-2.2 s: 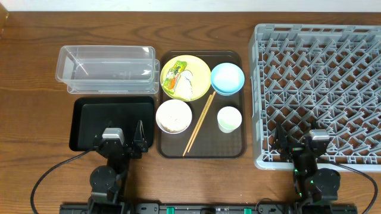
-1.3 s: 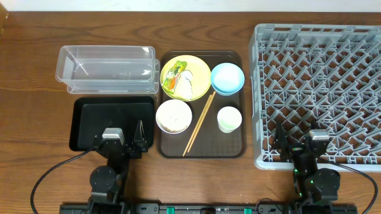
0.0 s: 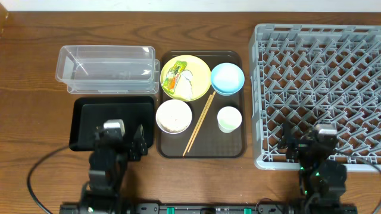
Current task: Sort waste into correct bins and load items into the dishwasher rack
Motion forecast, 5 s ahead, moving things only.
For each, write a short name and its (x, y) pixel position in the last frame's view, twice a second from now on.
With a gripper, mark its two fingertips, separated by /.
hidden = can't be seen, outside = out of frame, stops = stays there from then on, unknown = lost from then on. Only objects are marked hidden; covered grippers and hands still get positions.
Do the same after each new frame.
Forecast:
crumpled white napkin: (185, 84) (185, 84) (185, 84) (185, 84) hidden hidden hidden (139, 72) stops
left gripper: (97, 128)/(141, 125) (131, 104)/(144, 118) (164, 76)/(164, 97) (186, 73)/(184, 91) (190, 82)/(187, 93) (173, 78)/(171, 85) (144, 63)/(143, 72) (155, 59)/(154, 77) (172, 71)/(167, 87) (181, 80)/(176, 90) (164, 75)/(162, 80)
right gripper: (286, 122)/(321, 122) (287, 124)/(300, 109) (287, 125)/(291, 103) stops

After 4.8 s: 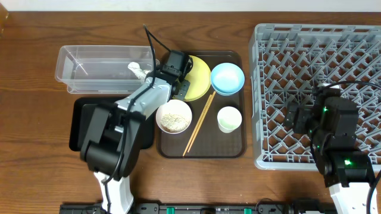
green-yellow snack wrapper: hidden (136, 74) (124, 74) (123, 73) (122, 73) (122, 73) (122, 73) (122, 73) (122, 73) hidden (122, 73)
pale pink bowl: (174, 117) (174, 117) (174, 117) (174, 117) (174, 117) (174, 117) (174, 116) (173, 115) (173, 115) (142, 110) (133, 115)
rice leftovers: (173, 122) (173, 122) (173, 122) (173, 122) (173, 122) (173, 122) (173, 121) (173, 121) (172, 120) (139, 116) (127, 122)
left gripper: (179, 82)/(177, 87) (142, 65)/(141, 71) (135, 61)/(124, 80) (175, 82)/(170, 99) (196, 106)/(186, 111) (195, 117)/(188, 115) (193, 116)/(188, 115) (192, 116)/(188, 115) (192, 115)/(188, 114) (152, 102)/(149, 105) (136, 105)/(132, 108)

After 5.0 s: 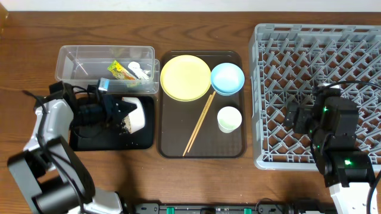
pale pink bowl: (133, 115) (136, 109) (134, 108) (131, 110) (128, 109) (130, 107) (153, 111) (175, 116) (180, 119) stops
left gripper: (136, 105)/(132, 108) (134, 99)/(130, 103) (128, 97)/(124, 101) (124, 98)/(121, 102) (120, 97)/(117, 101) (127, 97)/(122, 101) (157, 104)/(153, 107) (189, 112)/(184, 113) (198, 113)/(190, 110) (217, 117)/(208, 114) (219, 121)/(213, 124)

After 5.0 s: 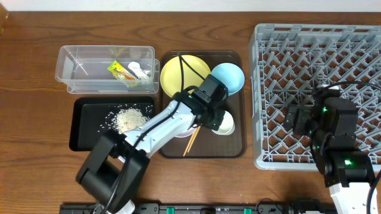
pale green cup: (223, 122) (213, 77) (221, 84) (227, 89) (227, 89) (239, 91) (287, 95) (314, 115) (311, 114) stops
left gripper: (219, 121)/(213, 124) (206, 75)/(203, 80) (208, 81)/(207, 86) (214, 85)/(212, 91) (214, 82)/(211, 95) (204, 85)/(201, 96) (165, 86)/(165, 96) (146, 87)/(148, 105) (146, 87)/(148, 105) (145, 89)/(147, 109) (141, 93)/(145, 112)
right gripper: (287, 127)/(291, 106) (268, 123)/(266, 105) (234, 107)/(249, 88) (229, 101)/(236, 78) (226, 100)/(236, 80) (236, 99)/(250, 85) (281, 101)/(293, 87) (307, 119)/(312, 101) (300, 116)/(307, 97) (296, 108)/(301, 89) (267, 80)/(268, 60)

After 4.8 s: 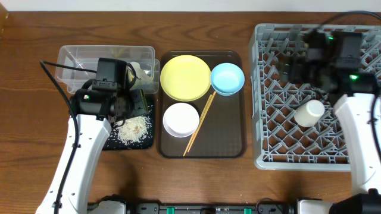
light blue bowl: (227, 79) (227, 79) (226, 85) (225, 91) hidden hidden hidden (285, 37) (283, 40) (274, 53) (271, 58)
left gripper: (142, 93)/(145, 112) (140, 93)/(144, 112) (139, 93)/(143, 112) (139, 93)/(143, 112) (140, 93)/(144, 112) (140, 93)/(144, 112) (140, 93)/(145, 112) (141, 93)/(145, 112) (141, 93)/(145, 112) (141, 93)/(145, 112) (132, 97)/(137, 116)
right gripper: (283, 80)/(286, 58) (241, 80)/(241, 63) (233, 86)/(235, 75) (234, 94)/(239, 89) (252, 79)/(256, 76) (273, 59)/(278, 57) (295, 40)/(299, 37) (291, 40)/(295, 37) (284, 46)/(289, 42) (275, 59)/(283, 50) (236, 92)/(235, 76)

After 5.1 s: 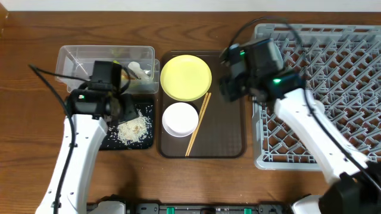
pale pink bowl: (180, 119) (180, 119) (209, 107) (283, 64) (339, 29) (326, 37) (314, 46) (305, 54) (301, 58) stops
wooden chopstick: (196, 124) (196, 124) (207, 123) stops
wooden chopstick: (199, 124) (199, 124) (212, 122) stops
left gripper: (130, 97)/(135, 117) (119, 98)/(126, 116) stops
right gripper: (227, 100)/(224, 81) (193, 121)/(198, 117) (221, 106)/(224, 103) (290, 69)/(294, 66) (342, 39)/(346, 36) (328, 45)/(333, 42) (310, 53)/(314, 47) (273, 73)/(275, 56) (224, 105)/(223, 85) (206, 115)/(214, 115) (206, 116)/(210, 116)

